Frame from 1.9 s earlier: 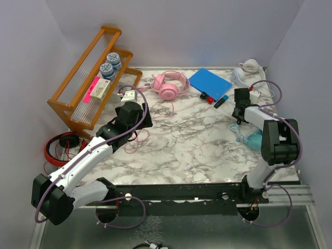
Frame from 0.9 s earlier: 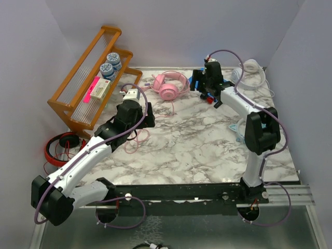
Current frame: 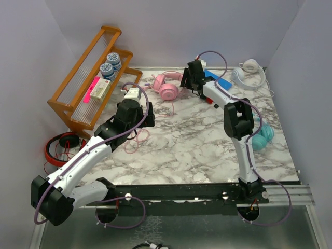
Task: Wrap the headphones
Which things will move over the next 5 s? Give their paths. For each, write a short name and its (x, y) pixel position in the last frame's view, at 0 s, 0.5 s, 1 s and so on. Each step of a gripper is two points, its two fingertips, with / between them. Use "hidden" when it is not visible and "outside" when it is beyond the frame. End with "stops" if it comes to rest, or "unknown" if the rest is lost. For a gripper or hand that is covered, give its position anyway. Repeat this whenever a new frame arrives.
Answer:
pink headphones with cable: (170, 86) (170, 86) (171, 86) (179, 93) (185, 99) (186, 101) (186, 103) (179, 111) (163, 131) stops
robot's left gripper: (134, 116)/(153, 116) (135, 115)/(153, 115) (133, 114)/(152, 114) (132, 114)/(151, 114) (134, 110)/(153, 113) (143, 107)/(161, 113) (142, 108)/(160, 113) (141, 111)/(159, 112) (140, 118)/(158, 115) (133, 141)/(148, 132) (132, 150)/(146, 140)
robot's right gripper: (182, 85)/(192, 87) (182, 89)/(189, 90) (186, 91)/(187, 91) (195, 89)/(195, 89) (191, 100)/(191, 100) (190, 108)/(205, 104) (182, 99)/(196, 94) (173, 125)/(181, 117) (173, 128)/(181, 119) (176, 125)/(186, 117) (178, 119)/(189, 111)

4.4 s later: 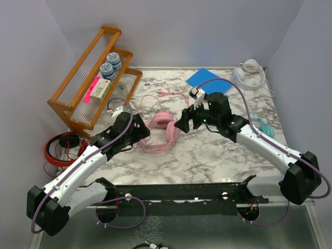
pink headphones with cable: (161, 132) (161, 132) (162, 132) (163, 132) (164, 118) (166, 107) (177, 106) (191, 107) (197, 112) (194, 125) (191, 133)
robot's left gripper: (133, 139)/(149, 131) (131, 150)/(146, 140) (136, 148)/(146, 140) (143, 147)/(146, 145) (138, 127)/(139, 126) (133, 109)/(134, 109) (141, 102)/(142, 102) (163, 106)/(164, 106) (173, 108)/(174, 108) (173, 118)/(174, 118) (172, 126)/(172, 126)
robot's right gripper: (175, 125)/(185, 117) (178, 119)/(189, 111) (178, 120)/(190, 112) (180, 120)/(191, 112) (185, 119)/(198, 111) (193, 117)/(207, 106) (190, 123)/(202, 114) (184, 118)/(195, 109) (194, 109)/(195, 109) (200, 95)/(200, 95) (195, 84)/(195, 84)

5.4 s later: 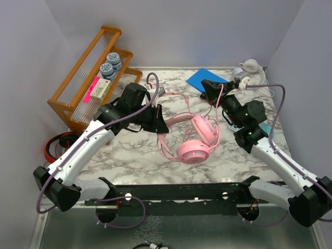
pink headphones with cable: (190, 137) (185, 135) (185, 134) (190, 113) (178, 89) (153, 73) (150, 97) (149, 92) (152, 78) (161, 67) (172, 69)
robot's left gripper: (168, 130)/(168, 131) (155, 121)/(156, 122) (162, 125)/(163, 125) (171, 112)/(171, 112) (161, 83)/(161, 82) (125, 83)/(126, 82) (120, 97)/(121, 97) (117, 98)/(118, 98) (115, 69)/(116, 69) (125, 67)/(125, 67) (138, 68)/(138, 68)
robot's right gripper: (203, 80)/(203, 79) (194, 78)/(194, 78) (191, 88)/(192, 87) (185, 102)/(187, 100) (168, 127)/(168, 126) (161, 128)/(161, 126) (165, 105)/(166, 104) (173, 120)/(175, 117) (173, 129)/(185, 116) (169, 108)/(181, 96) (156, 120)/(156, 119)

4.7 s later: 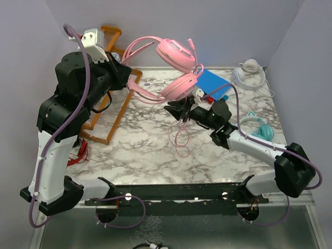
pink headphones with cable: (165, 70) (179, 68) (175, 59) (176, 64) (165, 68) (128, 77) (140, 90) (146, 103) (152, 115) (161, 128) (178, 130)
robot's left gripper: (128, 68)/(129, 68) (148, 70)/(149, 70) (157, 73)/(157, 73) (160, 74)/(160, 73) (138, 74)/(138, 73) (96, 84)/(96, 84) (109, 90)/(110, 90) (118, 98)/(119, 98) (123, 105)/(124, 105) (138, 115)/(139, 116) (157, 116)/(158, 117)
robot's right gripper: (165, 107)/(167, 103) (153, 133)/(153, 132) (165, 125)/(165, 125) (152, 120)/(152, 120) (148, 144)/(148, 144) (148, 135)/(148, 135) (158, 112)/(158, 112) (170, 104)/(171, 104) (177, 97)/(179, 95) (184, 86)/(186, 84) (194, 99)/(197, 98)

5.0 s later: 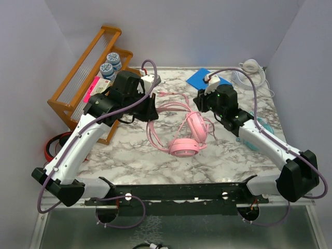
pink headphones with cable: (178, 130) (182, 130) (181, 105) (182, 97) (182, 92) (182, 90) (178, 82) (149, 55) (122, 40) (110, 38) (127, 46)
teal cat-ear headphones: (253, 133) (253, 133) (253, 133) (253, 133) (253, 133) (253, 133) (253, 133) (253, 133) (254, 133) (260, 139) (262, 140)
robot's left gripper: (157, 117)/(158, 117) (161, 118)/(162, 118) (159, 102)/(160, 102) (163, 96)/(163, 96) (163, 95)/(163, 95) (163, 93)/(163, 93) (162, 90)/(163, 90) (133, 64)/(133, 63) (105, 58)/(105, 57) (86, 59)/(87, 58) (107, 65)/(107, 64)
robot's right gripper: (194, 99)/(198, 98) (211, 104)/(221, 105) (203, 122)/(211, 118) (192, 120)/(198, 110) (187, 114)/(193, 104) (183, 106)/(186, 100) (188, 100)/(188, 100) (219, 108)/(219, 108) (237, 117)/(237, 117) (245, 123)/(246, 126) (218, 91)/(230, 93)

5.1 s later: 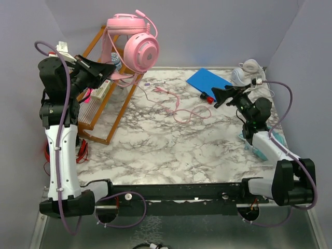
pink headphones with cable: (132, 48) (178, 73) (184, 74) (181, 60) (171, 68) (156, 75) (149, 84) (145, 64) (153, 54) (164, 54) (169, 56)
robot's left gripper: (114, 66)/(114, 66) (159, 85)/(159, 85) (161, 83)/(162, 82) (157, 65)/(158, 64) (140, 68)/(141, 68) (125, 78)/(126, 77) (120, 84)/(121, 84) (112, 71)/(113, 70) (116, 51)/(117, 51) (131, 57)/(132, 57) (139, 63)/(139, 63)
robot's right gripper: (213, 88)/(225, 86) (183, 93)/(190, 77) (176, 91)/(178, 83) (167, 124)/(167, 124) (170, 138)/(169, 136) (155, 127)/(153, 124) (153, 97)/(152, 94) (171, 108)/(175, 97) (164, 116)/(174, 101) (150, 98)/(157, 85) (149, 119)/(149, 119)

